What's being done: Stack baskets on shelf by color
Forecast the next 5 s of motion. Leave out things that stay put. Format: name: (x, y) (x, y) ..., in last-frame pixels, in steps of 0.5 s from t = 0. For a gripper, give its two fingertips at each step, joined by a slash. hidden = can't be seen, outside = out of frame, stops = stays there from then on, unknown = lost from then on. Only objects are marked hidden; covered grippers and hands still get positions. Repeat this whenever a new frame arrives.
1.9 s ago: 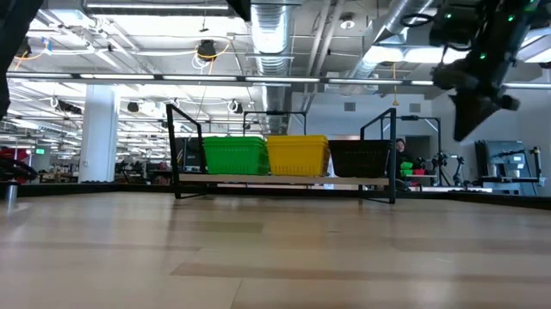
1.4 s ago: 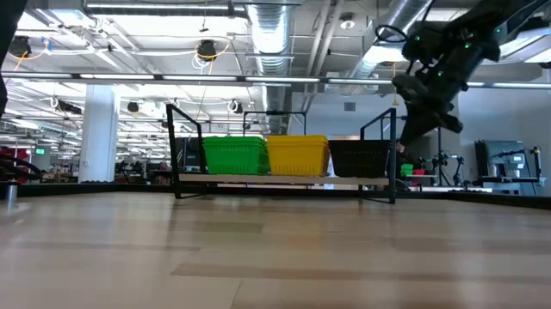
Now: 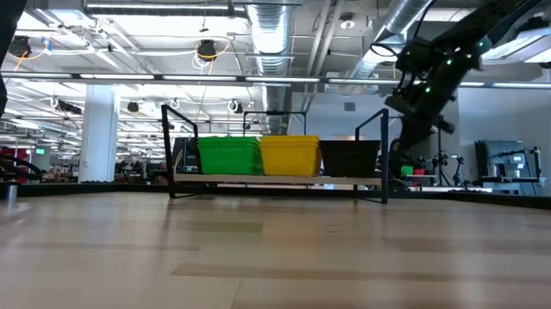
stack of green baskets: (230, 155) (230, 155) (230, 155) (230, 155) (230, 155) (230, 155) (230, 155) (230, 155) (230, 155) (230, 155) (217, 155)
left gripper: outside outside outside outside outside outside outside outside (231, 87)/(235, 86) (225, 133)/(230, 133) (201, 149)/(205, 149)
right gripper: (395, 150)/(399, 153) (426, 87)/(430, 89) (400, 48)/(403, 52) (374, 10)/(375, 15) (329, 47)/(332, 50) (276, 80)/(280, 82) (220, 100)/(224, 103) (269, 72)/(273, 74) outside outside outside

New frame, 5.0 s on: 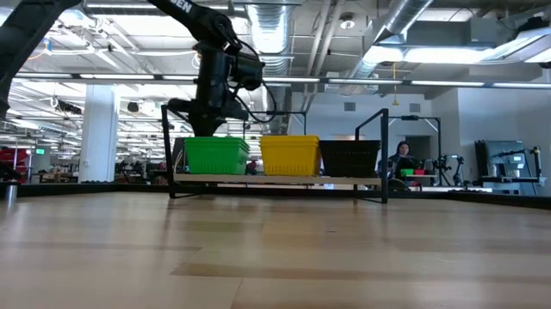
stack of yellow baskets: (291, 155) (291, 155) (291, 155) (287, 154) (283, 153) (287, 155) (287, 155) (283, 155) (279, 155) stops
left gripper: (201, 149)/(205, 149) (238, 128)/(243, 128) (279, 124)/(283, 123) (270, 136)/(275, 136) (262, 149)/(266, 149) (285, 123)/(289, 122) (270, 136)/(275, 136) (276, 126)/(280, 126) (281, 115)/(285, 115) (292, 110)/(296, 110) (311, 116)/(315, 115)

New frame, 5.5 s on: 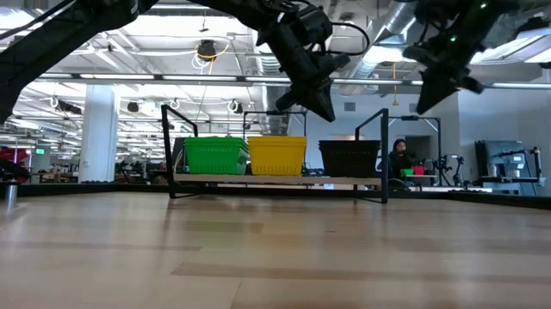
left gripper: (330, 122)/(334, 120) (330, 122)/(334, 120) (327, 123)/(331, 121) (323, 128)/(328, 126) (320, 135)/(324, 133) (321, 137)/(326, 135) (324, 137)/(328, 136) (320, 138)/(325, 136) (320, 144)/(324, 143) (316, 133)/(320, 132) (301, 112)/(305, 111)
right gripper: (416, 112)/(420, 114) (395, 146)/(399, 148) (378, 159)/(381, 162) (376, 134)/(379, 136) (383, 92)/(385, 95) (394, 70)/(396, 73) (406, 53)/(408, 57) (408, 50)/(410, 53) (410, 52)/(412, 55) (404, 122)/(408, 124) (382, 145)/(384, 148)

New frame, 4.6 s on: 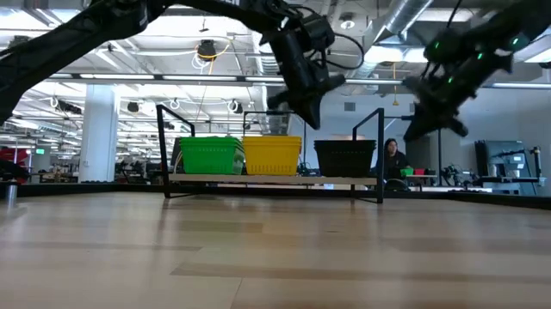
left gripper: (315, 130)/(319, 129) (297, 108)/(301, 106) (297, 108)/(301, 106) (297, 108)/(301, 106) (306, 112)/(312, 111) (321, 117)/(327, 116) (337, 123)/(343, 120) (327, 131)/(333, 129) (333, 125)/(339, 124) (328, 122)/(334, 120) (323, 118)/(329, 116)
right gripper: (403, 139)/(406, 142) (377, 146)/(379, 149) (372, 147)/(374, 150) (367, 147)/(369, 151) (374, 141)/(375, 144) (383, 131)/(384, 134) (389, 108)/(391, 112) (399, 68)/(401, 73) (407, 56)/(409, 60) (408, 52)/(410, 56) (408, 48)/(410, 53)

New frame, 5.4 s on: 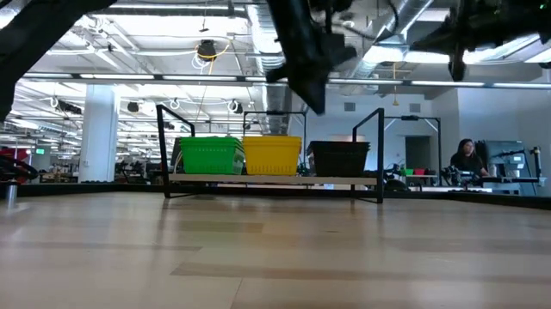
left gripper: (319, 115)/(325, 113) (238, 82)/(243, 79) (157, 49)/(161, 45) (133, 78)/(138, 73) (110, 106)/(115, 100) (111, 114)/(116, 108) (120, 98)/(124, 91) (125, 96)/(128, 89) (137, 97)/(139, 91) (150, 98)/(152, 92) (155, 104)/(157, 98)
right gripper: (409, 45)/(411, 50) (461, 38)/(464, 42) (514, 31)/(517, 35) (502, 28)/(504, 32) (490, 24)/(492, 29) (480, 35)/(482, 41) (446, 53)/(447, 58) (415, 81)/(416, 86) (407, 91)/(408, 96) (404, 97)/(405, 102) (401, 72)/(402, 77)

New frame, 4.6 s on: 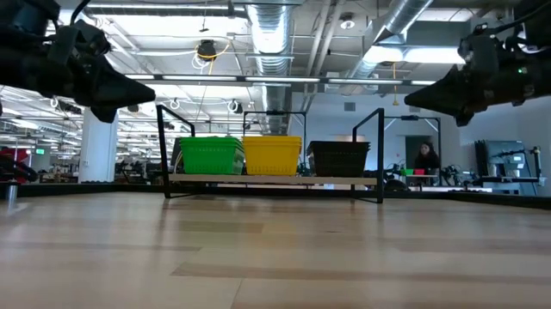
left gripper: (153, 99)/(155, 93) (155, 105)/(157, 99) (156, 113)/(158, 107) (155, 117)/(157, 111) stops
right gripper: (404, 98)/(405, 103) (400, 66)/(402, 70) (406, 69)/(407, 74) (418, 70)/(418, 74) (444, 34)/(446, 40) (443, 52)/(445, 58) (442, 74)/(443, 80) stops

